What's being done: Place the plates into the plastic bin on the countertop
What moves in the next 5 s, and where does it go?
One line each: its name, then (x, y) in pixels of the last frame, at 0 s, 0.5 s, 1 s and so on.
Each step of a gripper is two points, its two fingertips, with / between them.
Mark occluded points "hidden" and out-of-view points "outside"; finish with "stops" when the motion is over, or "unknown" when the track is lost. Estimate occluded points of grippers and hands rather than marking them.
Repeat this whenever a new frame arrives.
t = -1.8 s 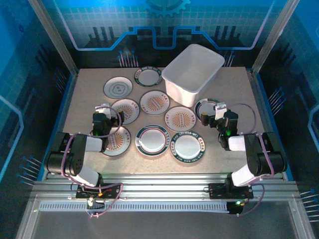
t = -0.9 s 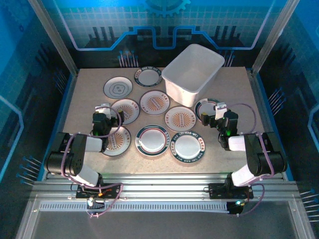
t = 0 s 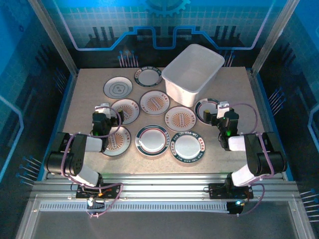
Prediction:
translucent white plastic bin: (192, 75) (192, 75) (192, 75) (192, 75) (192, 74) (192, 74) (191, 74) (192, 74) (192, 74) (197, 76) (203, 79)
plate with green and red rim: (210, 112) (210, 112) (210, 112) (210, 112) (214, 110) (219, 107) (225, 105) (228, 103) (228, 101) (228, 98) (226, 91)
robot's left gripper: (102, 111)/(119, 111) (99, 97)/(117, 96) (120, 93)/(134, 90) (135, 97)/(150, 95) (138, 95)/(153, 93) (143, 90)/(158, 88) (148, 83)/(163, 81) (154, 73)/(170, 74) (155, 72)/(170, 72) (166, 80)/(180, 81) (187, 91)/(200, 95)
robot's right gripper: (208, 110)/(224, 108) (219, 99)/(236, 101) (222, 117)/(229, 125) (219, 120)/(223, 127) (219, 115)/(222, 121) (220, 115)/(220, 115) (233, 114)/(233, 114) (241, 113)/(241, 113) (242, 109)/(242, 109) (241, 108)/(241, 108) (246, 99)/(247, 99)

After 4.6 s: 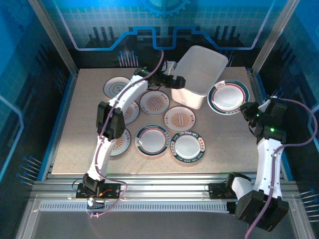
translucent white plastic bin: (199, 77) (204, 79) (210, 81) (212, 83) (212, 84) (211, 86) (213, 88) (215, 90) (217, 92) stops
plate with green and red rim: (228, 97) (226, 90) (224, 83) (225, 80) (228, 80) (231, 81) (229, 81) (222, 81) (215, 81) (213, 87) (211, 93)
robot's left gripper: (170, 83)/(184, 85) (191, 93)/(203, 98) (189, 92)/(202, 96) (184, 84)/(197, 86) (187, 90)/(194, 89) (192, 95)/(196, 94) (198, 105)/(202, 104) (195, 105)/(206, 101) (168, 86)/(181, 82) (150, 91)/(163, 88) (145, 95)/(157, 91)
robot's right gripper: (242, 105)/(242, 106) (247, 96)/(248, 96) (239, 89)/(240, 89) (240, 86)/(240, 87) (248, 89)/(248, 89) (247, 92)/(247, 92) (242, 92)/(242, 93) (236, 91)/(237, 91) (227, 87)/(227, 88) (220, 90)/(221, 91) (217, 94)/(217, 94)

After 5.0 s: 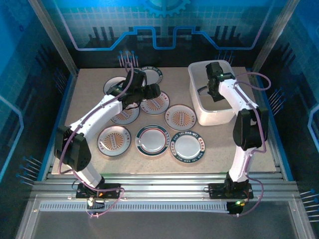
robot's left gripper: (145, 95)/(157, 91) (144, 97)/(156, 93) (142, 100)/(155, 96) (140, 103)/(153, 99) (145, 111)/(157, 108) (155, 120)/(167, 116) (161, 122)/(172, 117) (163, 121)/(173, 117) (166, 120)/(173, 118) (170, 119)/(172, 118) (170, 116)/(171, 116)
robot's right gripper: (217, 94)/(218, 94) (213, 95)/(214, 98) (213, 85)/(219, 100) (216, 75)/(227, 89) (214, 85)/(227, 93) (212, 102)/(222, 107) (209, 103)/(219, 107) (209, 104)/(218, 108) (210, 104)/(217, 107) stops

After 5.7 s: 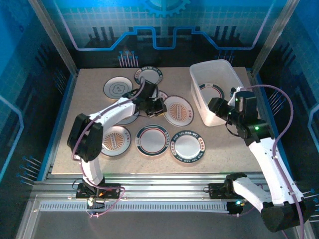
plate with orange sunburst pattern: (178, 111) (174, 97) (179, 92) (186, 93) (187, 93) (207, 86) (218, 82) (219, 83) (217, 86) (215, 91) (214, 95)
robot's left gripper: (165, 112)/(165, 111) (160, 100)/(160, 100) (163, 94)/(163, 94) (170, 96)/(170, 96) (170, 97)/(172, 96) (169, 84)/(177, 81) (162, 84)/(172, 81) (156, 83)/(166, 81) (153, 83)/(164, 80) (152, 82)/(162, 79) (151, 83)/(161, 80)
robot's right gripper: (211, 102)/(217, 106) (199, 98)/(205, 102) (197, 99)/(201, 103) (197, 100)/(200, 102) (200, 100)/(201, 101) (217, 94)/(217, 95) (225, 90)/(226, 91) (226, 91)/(226, 91) (221, 92)/(222, 93) (218, 95)/(218, 96) (217, 97)/(217, 101)

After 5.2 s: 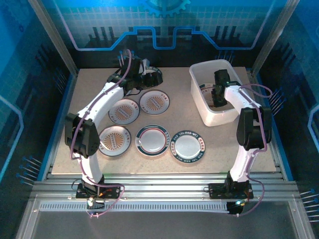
plate with green and red rim: (153, 140) (153, 140) (153, 140) (153, 140) (153, 140) (153, 140) (153, 140) (153, 140) (155, 141) (156, 139) (157, 132)
robot's left gripper: (151, 84)/(161, 80) (150, 86)/(160, 82) (149, 89)/(159, 85) (140, 101)/(151, 97) (134, 124)/(144, 120) (135, 130)/(145, 126) (135, 133)/(144, 131) (138, 134)/(146, 133) (140, 135)/(145, 134) (140, 134)/(143, 134) (140, 132)/(141, 132)
robot's right gripper: (216, 97)/(218, 103) (215, 96)/(218, 108) (214, 90)/(220, 105) (221, 82)/(231, 96) (215, 91)/(225, 97) (197, 107)/(204, 109) (185, 112)/(191, 114) (185, 112)/(190, 113) (185, 113)/(190, 114) (187, 114)/(191, 115) (187, 115)/(192, 116)

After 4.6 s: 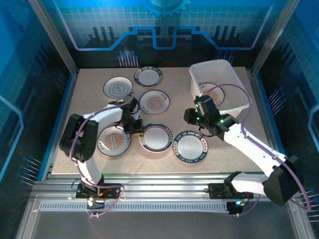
plate with green and red rim: (156, 138) (157, 131) (158, 124) (160, 117) (168, 109) (175, 101) (179, 98) (181, 96) (190, 93) (207, 87) (220, 83)
robot's left gripper: (140, 134)/(142, 134) (140, 131)/(141, 131) (140, 124)/(140, 124) (144, 110)/(145, 110) (150, 97)/(151, 97) (158, 97)/(158, 97) (158, 98)/(158, 98) (155, 99)/(161, 97) (148, 92)/(157, 90) (146, 91)/(155, 88) (149, 90)/(158, 87)
robot's right gripper: (187, 114)/(191, 115) (188, 114)/(192, 115) (188, 113)/(193, 115) (197, 107)/(205, 111) (193, 104)/(199, 108) (190, 106)/(194, 109) (191, 106)/(192, 106) (193, 106)/(194, 106) (202, 98)/(202, 98) (222, 87)/(223, 88) (229, 93)/(230, 94)

